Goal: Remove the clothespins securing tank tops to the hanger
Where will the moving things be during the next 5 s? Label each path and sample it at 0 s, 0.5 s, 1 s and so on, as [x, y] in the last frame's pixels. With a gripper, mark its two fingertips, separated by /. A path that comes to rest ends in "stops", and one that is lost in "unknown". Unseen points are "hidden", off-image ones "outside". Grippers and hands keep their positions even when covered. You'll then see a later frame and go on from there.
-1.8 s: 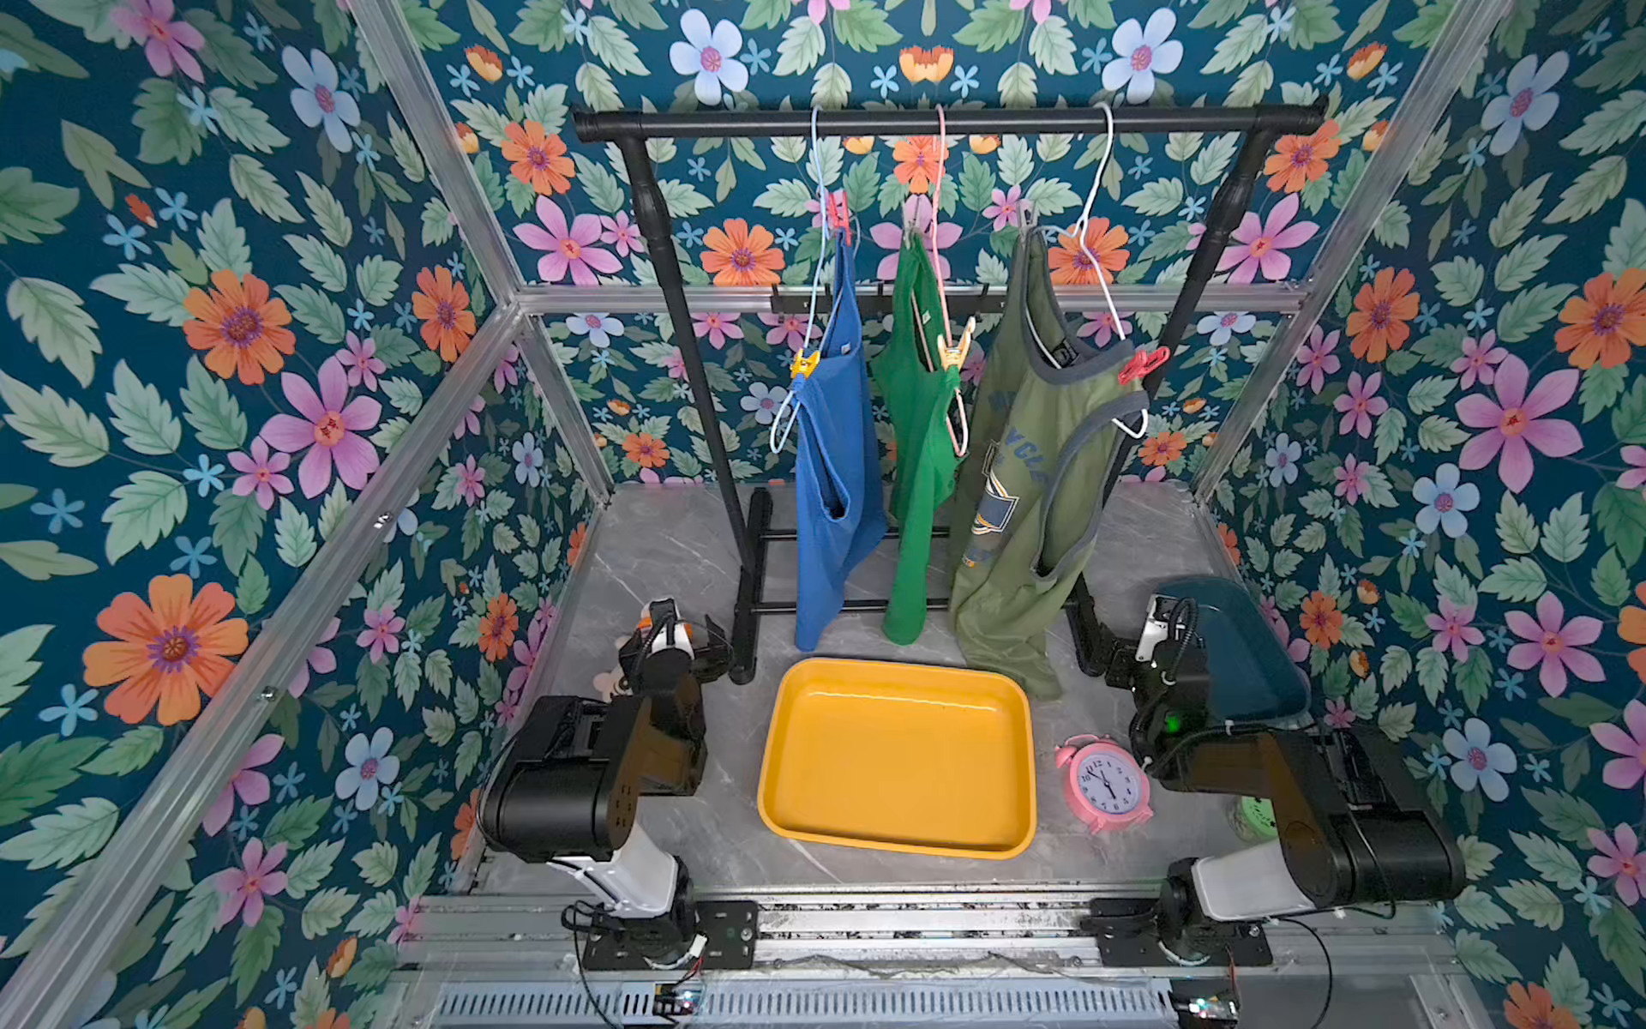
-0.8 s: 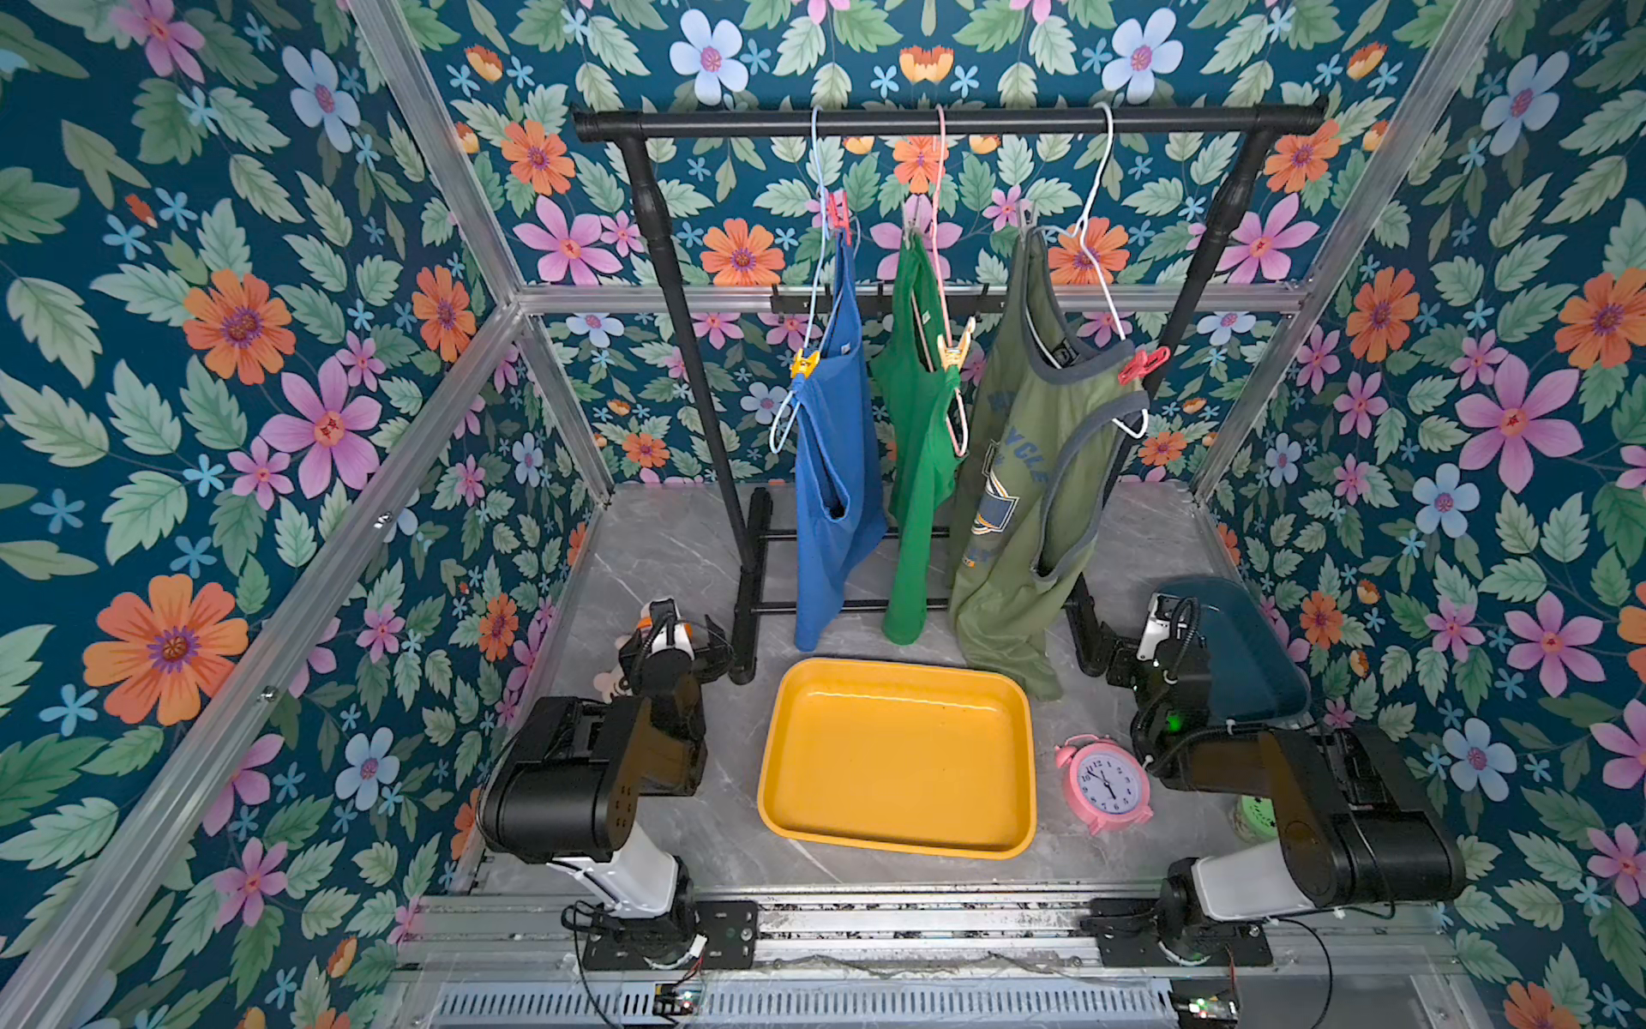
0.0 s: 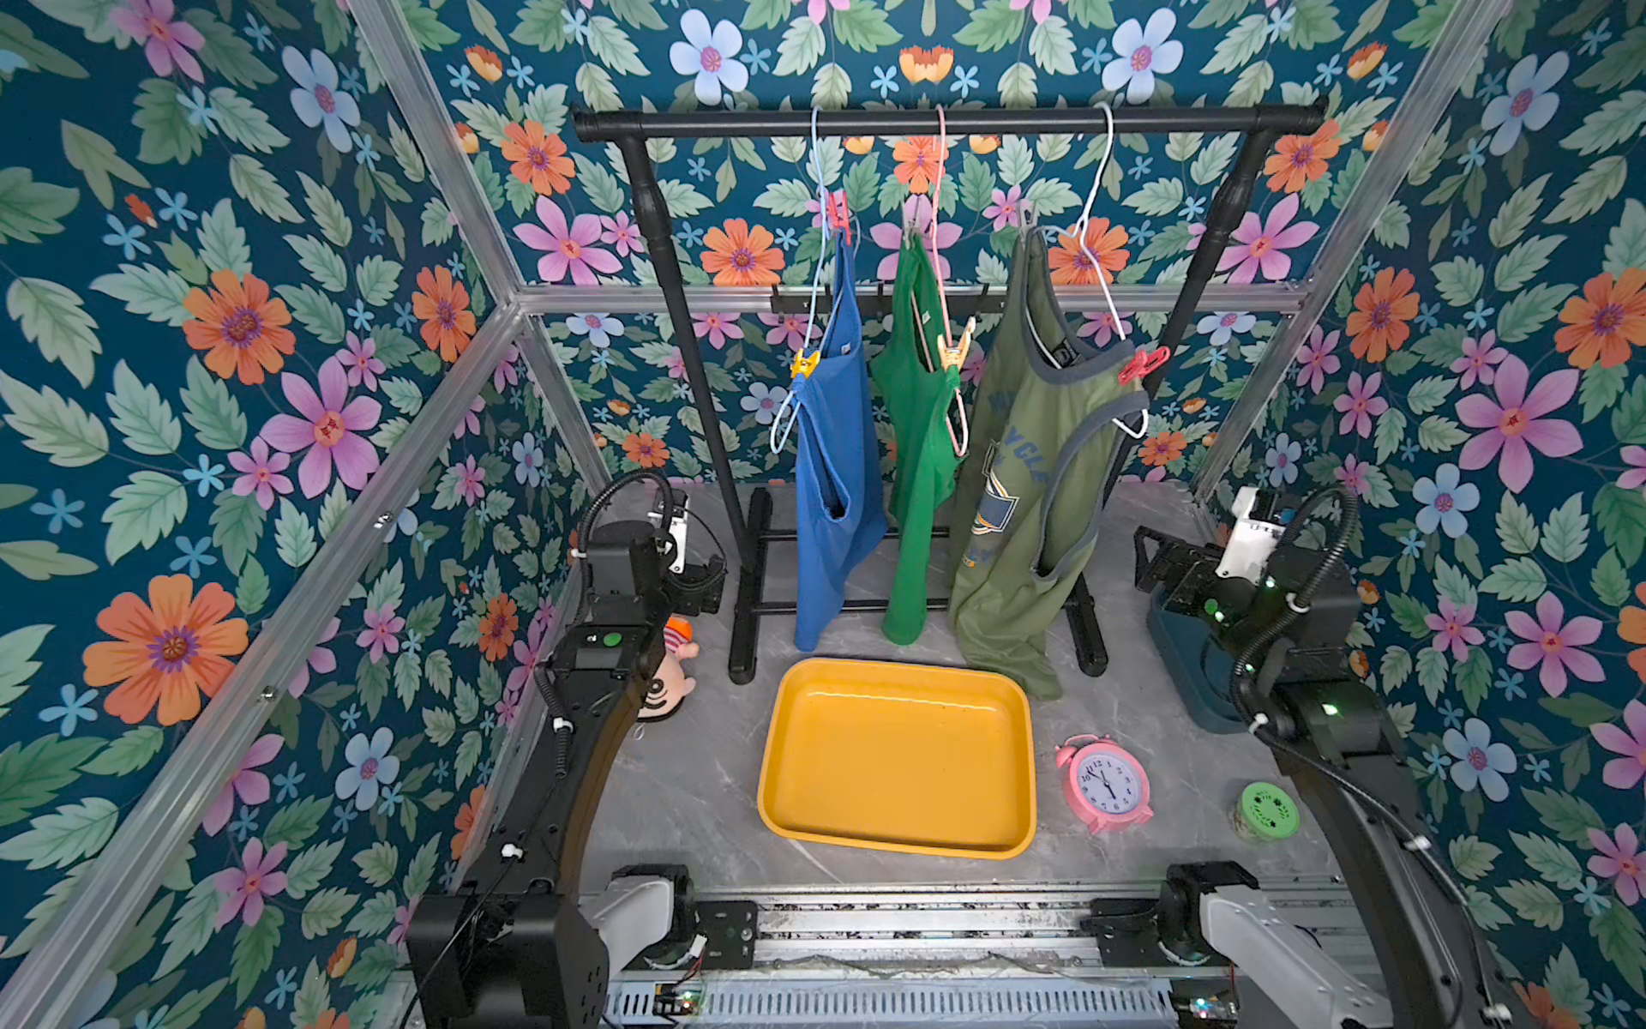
olive green tank top: [1039, 468] [1039, 468] [1038, 468] [1037, 468] [1036, 468] [1036, 467] [1036, 466] [1038, 462] [1041, 455] [1054, 441] [1081, 437]
white wire hanger: [1090, 288] [1090, 288] [1090, 288] [1089, 288] [1087, 288] [1084, 285] [1081, 282] [1078, 273] [1078, 255] [1096, 221] [1128, 199]
red clothespin: [1144, 363] [1144, 363] [1141, 364] [1137, 365] [1136, 364] [1145, 357] [1154, 350] [1160, 332] [1169, 303] [1203, 264] [1260, 247]
white clothespin: [1026, 219] [1026, 219] [1026, 219] [1026, 219] [1025, 219] [1018, 221] [1011, 223] [1000, 224] [992, 218] [1000, 190] [1013, 172]
robot's left gripper: [639, 534]/[709, 548] [659, 557]/[725, 579] [662, 550]/[729, 572] [665, 560]/[731, 582] [672, 564]/[737, 586] [669, 554]/[735, 579] [654, 524]/[725, 550] [650, 513]/[722, 538] [648, 516]/[721, 542] [642, 501]/[717, 528] [637, 479]/[714, 506]
robot's right gripper: [1136, 531]/[1199, 544] [1158, 521]/[1197, 516] [1133, 447]/[1157, 444] [1113, 415]/[1129, 412] [1111, 398]/[1124, 396] [1117, 398]/[1118, 398] [1128, 392]/[1130, 391] [1141, 365]/[1143, 365] [1145, 343]/[1147, 343] [1174, 309]/[1177, 308] [1227, 297]/[1229, 296]

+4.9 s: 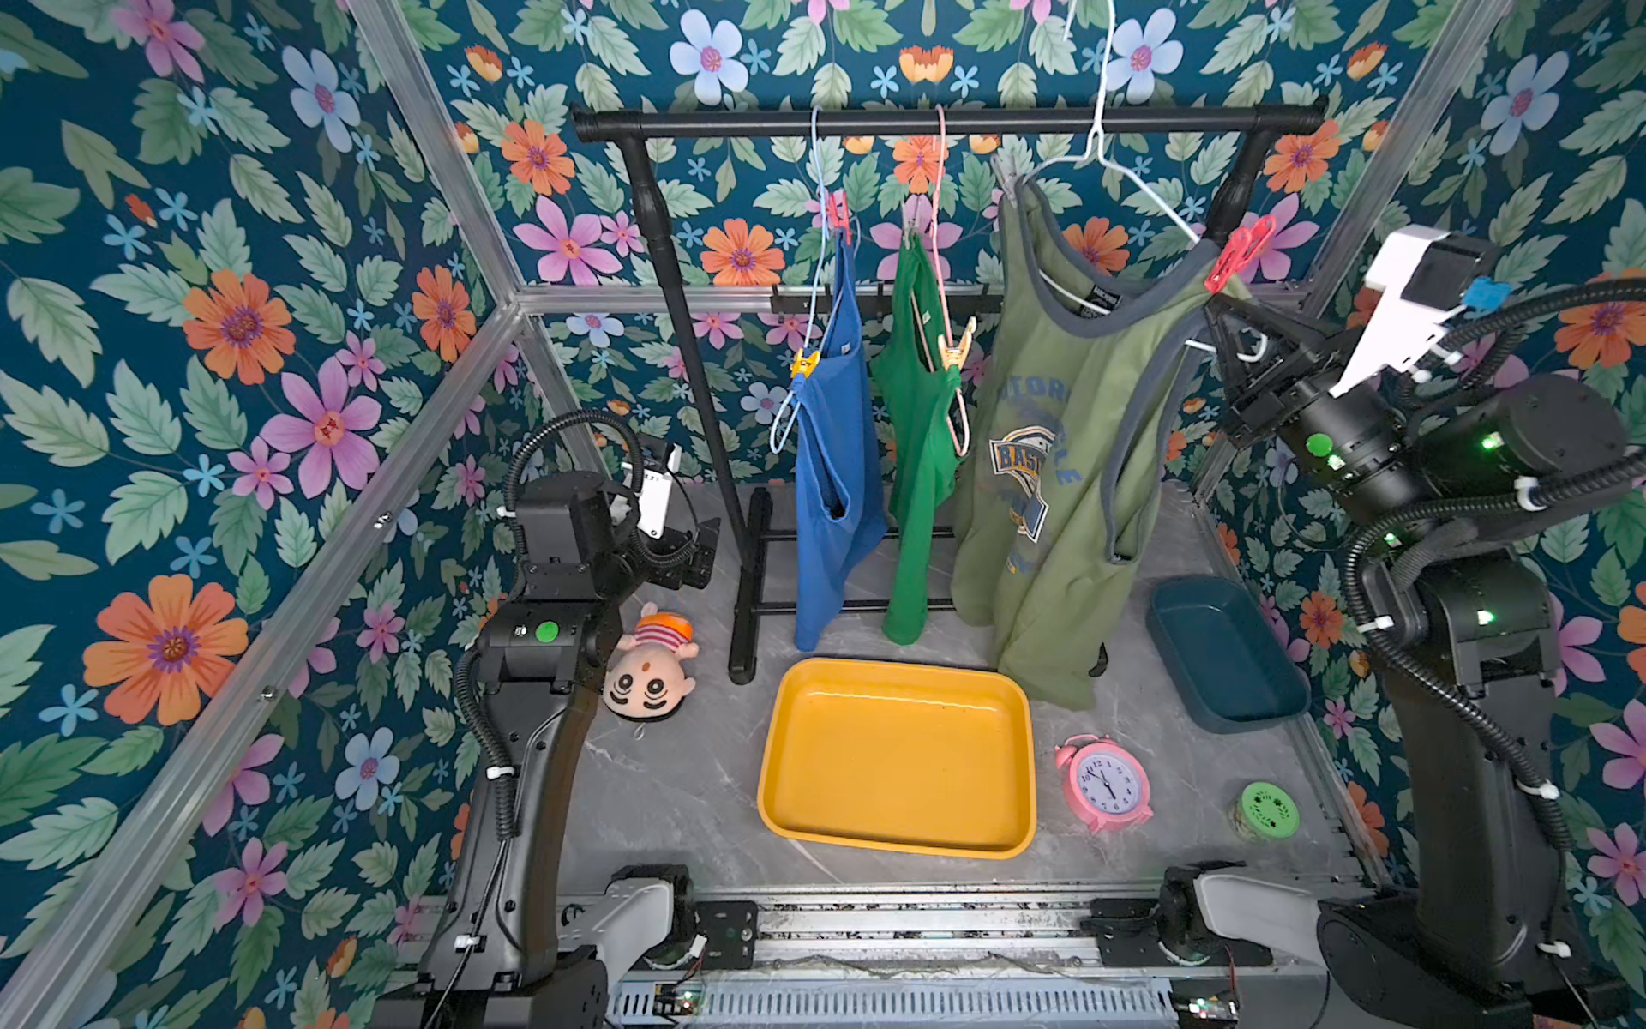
olive green tank top: [1073, 437] [1117, 437] [1156, 440] [1176, 451] [1163, 454] [1099, 446] [1036, 437] [992, 442] [947, 485] [887, 528] [878, 545]
white wire hanger: [1116, 201] [1176, 192] [1231, 186] [1265, 190] [1253, 186] [1172, 169] [1090, 152] [1032, 152] [971, 191] [886, 243] [864, 302]
red clothespin: [1240, 250] [1344, 237] [1446, 233] [1541, 268] [1571, 267] [1505, 212] [1439, 158] [1391, 137] [1318, 172] [1190, 219] [1116, 283]
white clothespin: [1008, 178] [1031, 149] [1043, 124] [1013, 116] [958, 114] [866, 123] [773, 131] [710, 152] [664, 213] [615, 288] [641, 344]
robot's left gripper: [637, 485]/[714, 512] [638, 474]/[716, 501] [642, 483]/[719, 510] [648, 491]/[723, 517] [620, 475]/[705, 502] [550, 461]/[654, 483] [524, 448]/[636, 468] [530, 465]/[639, 482] [533, 464]/[641, 481] [532, 502]/[638, 516] [534, 517]/[639, 539]
robot's right gripper: [1211, 303]/[1214, 302] [1300, 293]/[1304, 291] [1393, 301]/[1396, 298] [1563, 311]/[1567, 307] [1495, 334]/[1496, 329] [1388, 288]/[1387, 284] [1294, 261]/[1292, 259] [1307, 234]/[1304, 232] [1255, 265]/[1251, 263] [1156, 278]/[1152, 277] [1115, 355]/[1113, 353]

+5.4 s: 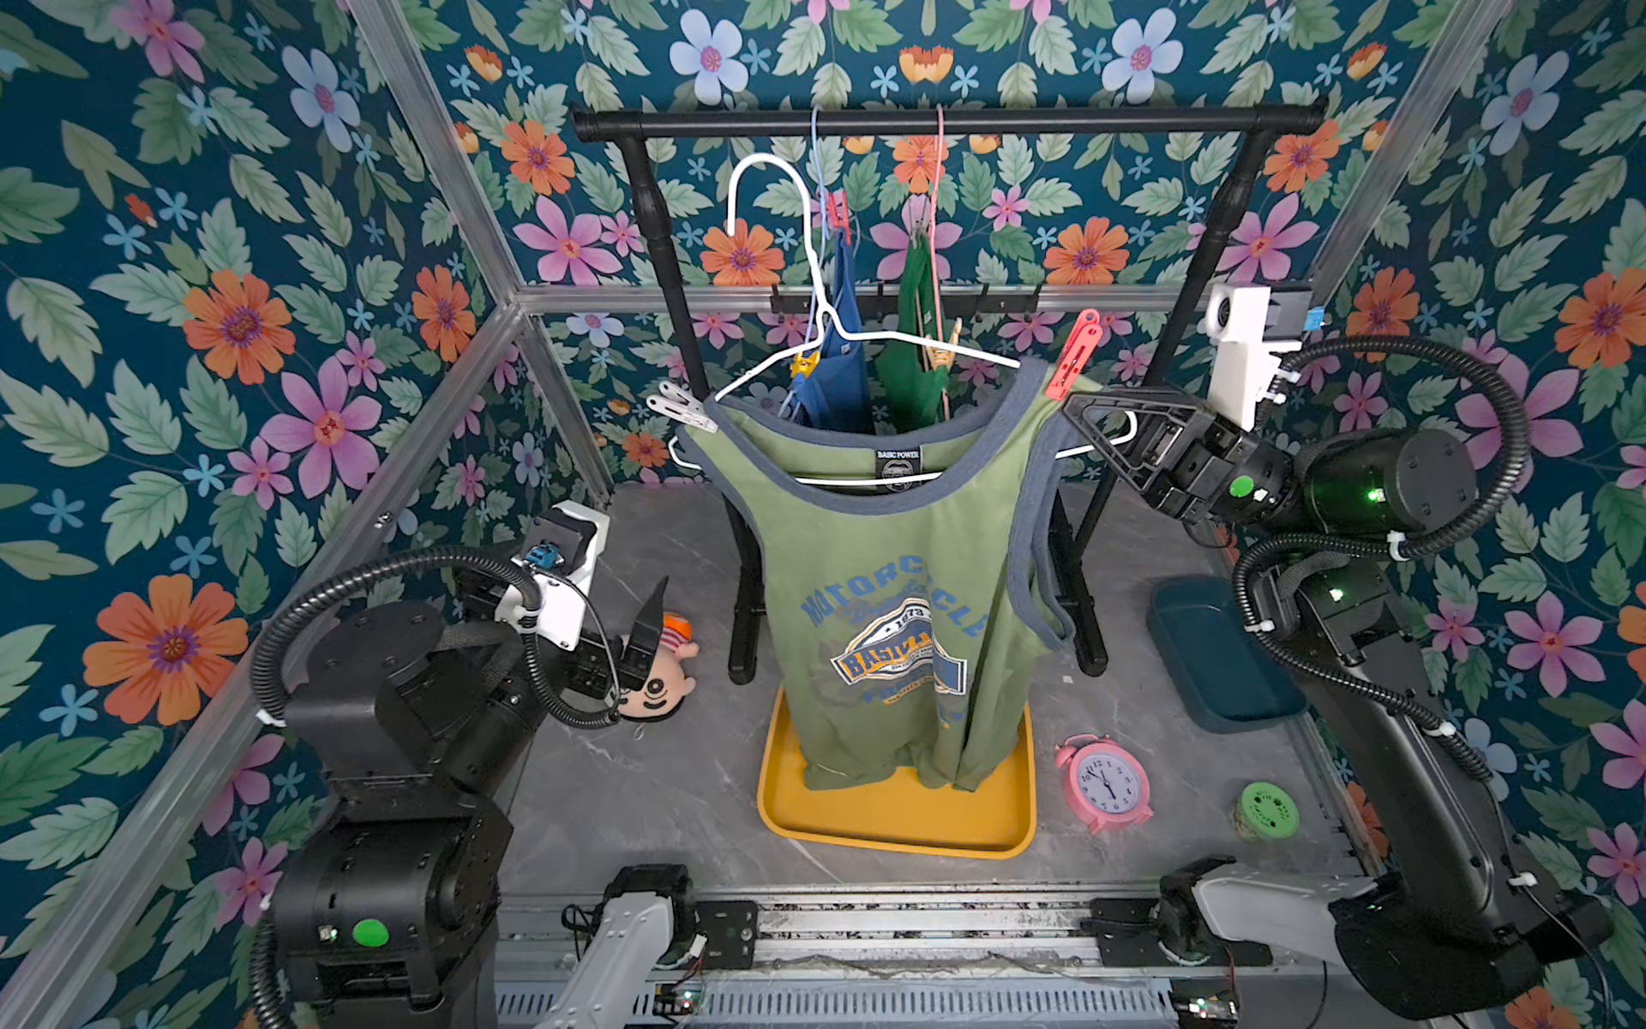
olive green tank top: [887, 571] [895, 603] [893, 620] [884, 620] [873, 620] [864, 619] [864, 617] [858, 626] [848, 639] stops
white wire hanger: [864, 376] [859, 437] [849, 468] [834, 469] [818, 472] [808, 473] [808, 472] [806, 484] [803, 500] stops
red clothespin: [1075, 355] [1056, 404] [1043, 426] [1022, 418] [1000, 413] [987, 410] [985, 407] [982, 425] [978, 450] [972, 460] [970, 460]
white clothespin: [682, 409] [687, 477] [681, 519] [664, 527] [649, 533] [640, 534] [636, 532] [633, 541] [630, 554] stops
robot's left gripper: [561, 520]/[665, 567] [596, 389]/[701, 452] [695, 351]/[752, 419] [727, 347]/[758, 406] [738, 349]/[756, 392] [747, 371]/[752, 387] [748, 381]/[749, 383] [752, 389]/[753, 391] [759, 410]/[759, 411] stops
robot's right gripper: [1071, 401]/[1069, 399] [1058, 452]/[1056, 450] [1050, 473]/[1048, 471] [1030, 457]/[1029, 455] [1007, 464]/[1005, 462] [995, 454]/[993, 452] [990, 443]/[989, 441] [1028, 443]/[1017, 424] [1057, 467]/[1042, 430] [1002, 463]/[987, 433] [978, 451]/[966, 424]

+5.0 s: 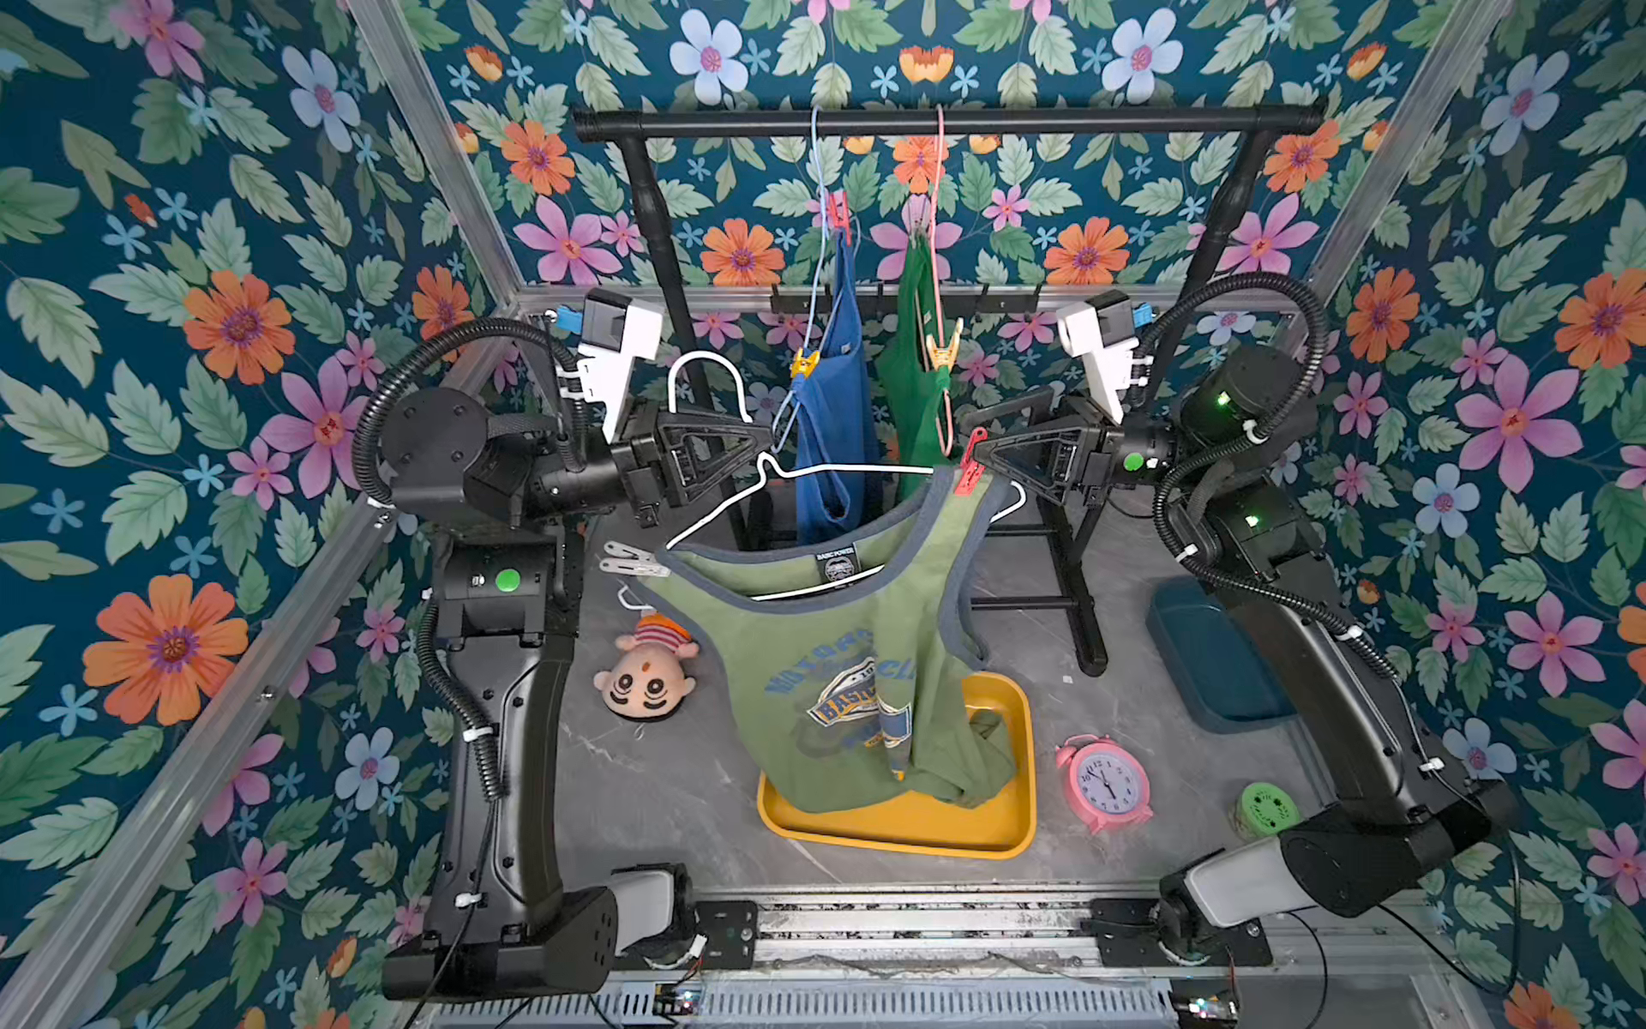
red clothespin: [970, 460] [970, 462] [971, 465] [972, 468] [979, 459] [1021, 454] [1123, 504] [1179, 592] [1210, 649] [1226, 666] [1222, 666]
robot's right gripper: [978, 452]/[966, 424] [976, 450]/[964, 429] [974, 452]/[966, 438] [974, 450]/[969, 442] [981, 431]/[979, 425] [1022, 399]/[1022, 395] [1139, 470]/[1141, 470] [1183, 568]/[1187, 570] [1226, 625]/[1231, 628] stops

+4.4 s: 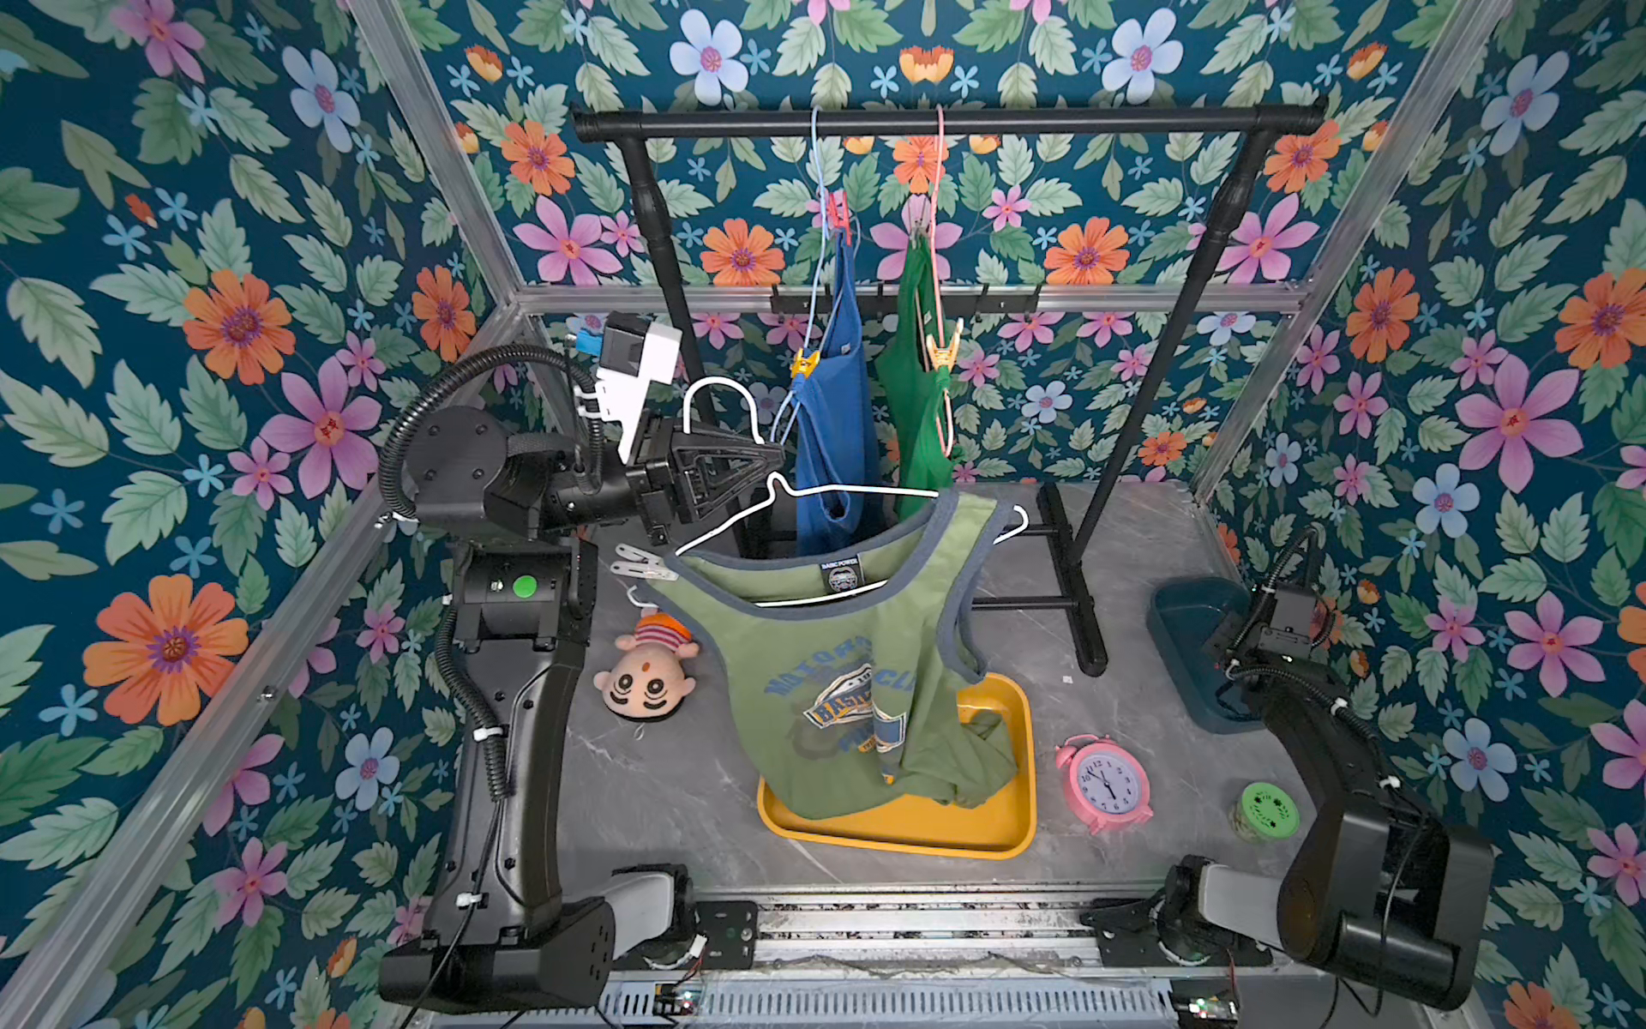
white wire hanger: [813, 525] [813, 525] [813, 525] [814, 526] [816, 528] [818, 530] [822, 534] [827, 539] [832, 544] [836, 545] [860, 542]
white clothespin: [643, 566] [644, 565] [645, 564] [647, 563] [651, 562] [655, 561] [659, 558] [663, 555] [668, 551] [684, 517] [703, 513]
robot's left gripper: [775, 440]/[775, 442] [774, 442]/[774, 445] [776, 443]/[777, 446] [778, 436]/[778, 438] [783, 445]/[783, 446] [790, 443]/[790, 445] [800, 450]/[800, 452] [811, 454]/[811, 455] [818, 463]/[818, 465] [818, 458]/[816, 469] [785, 420]/[781, 473]
robot's right gripper: [1241, 640]/[1245, 643] [1230, 634]/[1235, 637] [1214, 639]/[1241, 654] [1229, 602]/[1265, 624] [1139, 519]/[1165, 514] [933, 506]/[943, 476] [847, 493]/[855, 467] [809, 510]/[814, 488] [795, 508]/[797, 498] [797, 505]/[798, 498] [812, 502]/[812, 499]

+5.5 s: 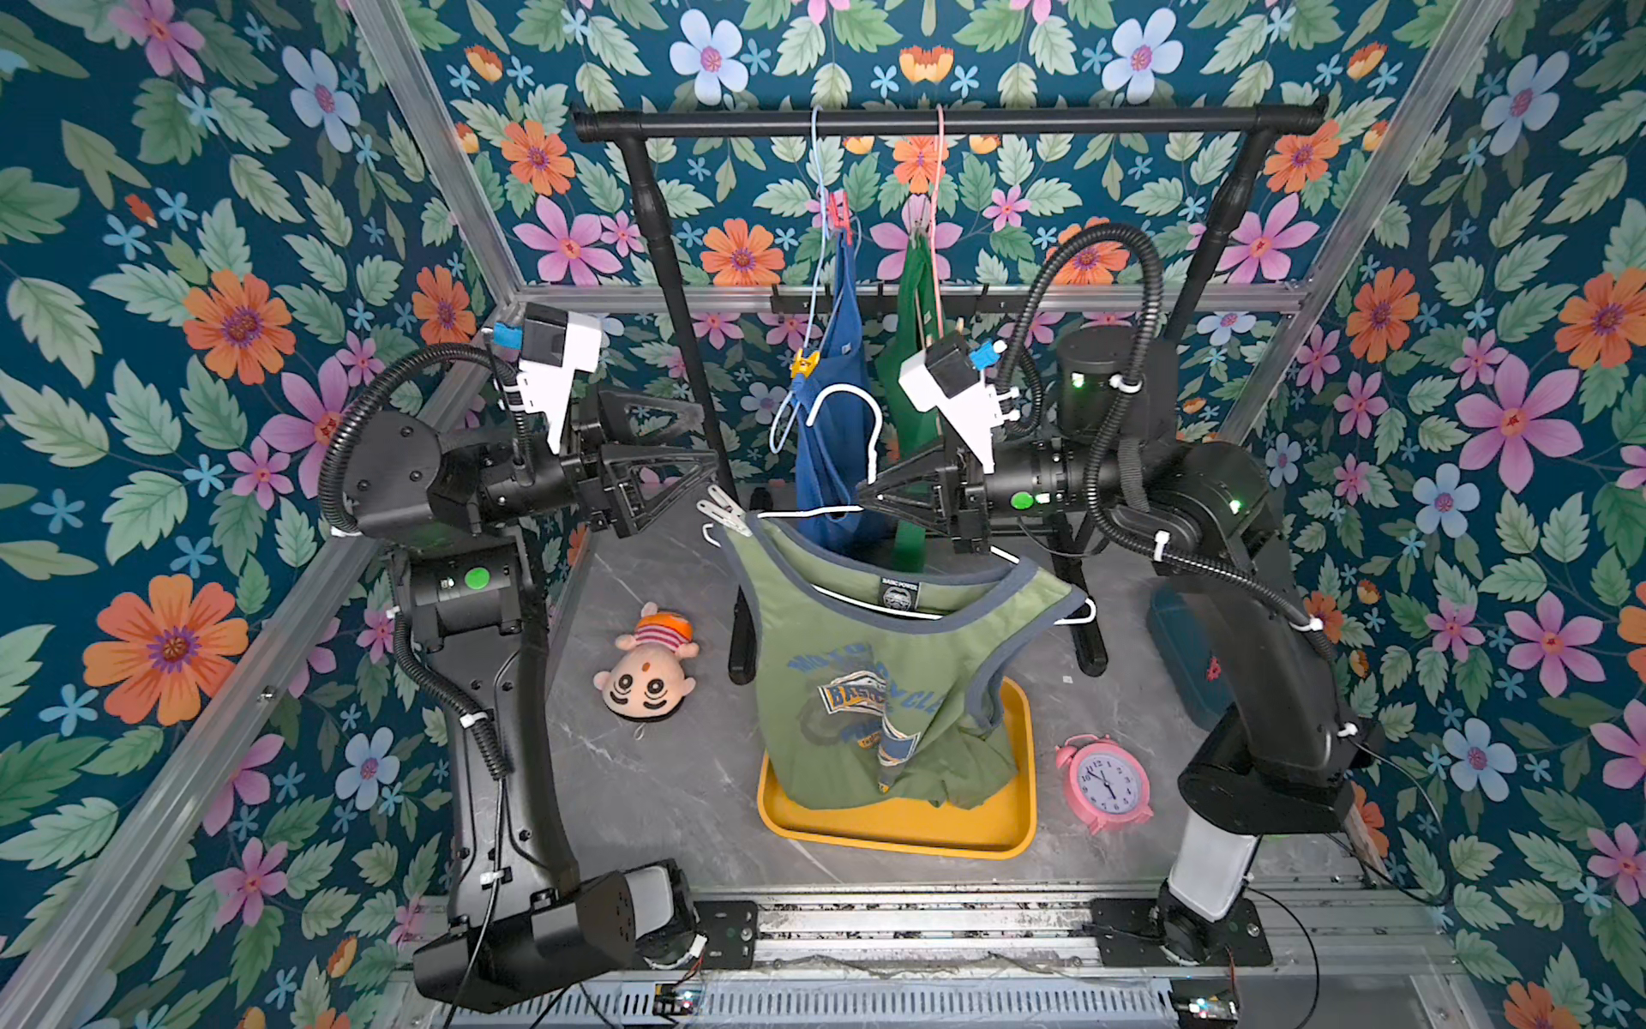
olive green tank top: [890, 659] [924, 654] [929, 647] [932, 650] [935, 647] [936, 646] [935, 646] [933, 647] [932, 654] [936, 690] [934, 736]
white wire hanger: [885, 538] [931, 530] [939, 513] [940, 519] [945, 514] [946, 512] [946, 512] [945, 512] [942, 522] [937, 584] [941, 666]
white clothespin: [723, 509] [760, 498] [766, 486] [765, 496] [770, 491] [772, 487] [772, 487] [773, 488] [772, 486] [761, 473] [761, 471]
robot's left gripper: [696, 399]/[710, 447] [705, 413]/[718, 464] [752, 435]/[755, 484] [768, 440]/[768, 487] [771, 459]/[771, 477] [771, 454]/[771, 481] [770, 458]/[770, 470] [770, 458]/[770, 460] [762, 443]/[762, 446] [747, 427]/[747, 431] [747, 425]/[747, 429]
robot's right gripper: [856, 496]/[857, 494] [910, 493]/[910, 491] [927, 468]/[927, 466] [932, 475]/[931, 473] [935, 471]/[934, 469] [942, 466]/[941, 464] [947, 465]/[947, 463] [946, 465]/[945, 463] [934, 469]/[934, 467] [920, 531]/[920, 530] [894, 631]/[894, 630]

